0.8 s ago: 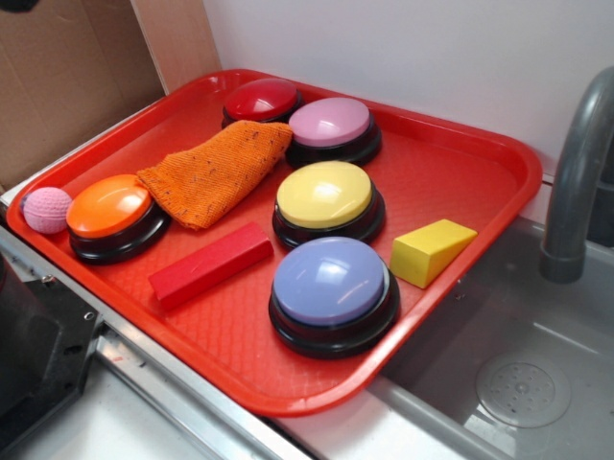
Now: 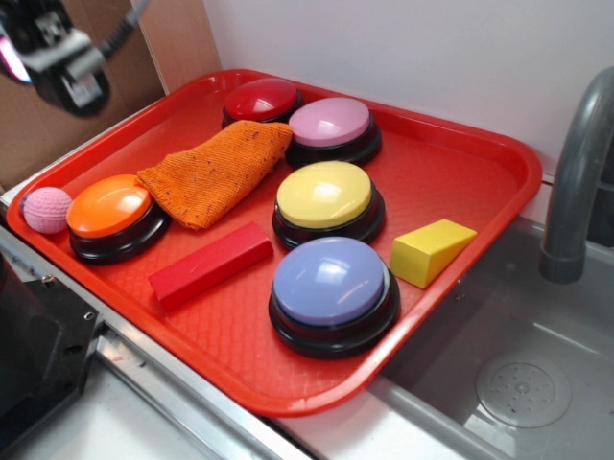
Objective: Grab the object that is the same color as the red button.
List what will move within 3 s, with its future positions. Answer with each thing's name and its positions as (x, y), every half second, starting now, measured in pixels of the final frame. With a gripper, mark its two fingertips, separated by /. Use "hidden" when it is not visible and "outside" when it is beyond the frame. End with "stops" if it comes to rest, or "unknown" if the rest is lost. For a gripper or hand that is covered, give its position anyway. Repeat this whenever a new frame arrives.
red rectangular block: (211, 265) (212, 265) (212, 264) (213, 264) (199, 228) (179, 161) (165, 67)
robot's right gripper: (43, 80)/(91, 101) (129, 192)/(189, 222) (167, 254)/(225, 288) (185, 274)/(239, 305) (181, 276)/(219, 298) (163, 169)/(202, 184) (114, 21)/(151, 29)

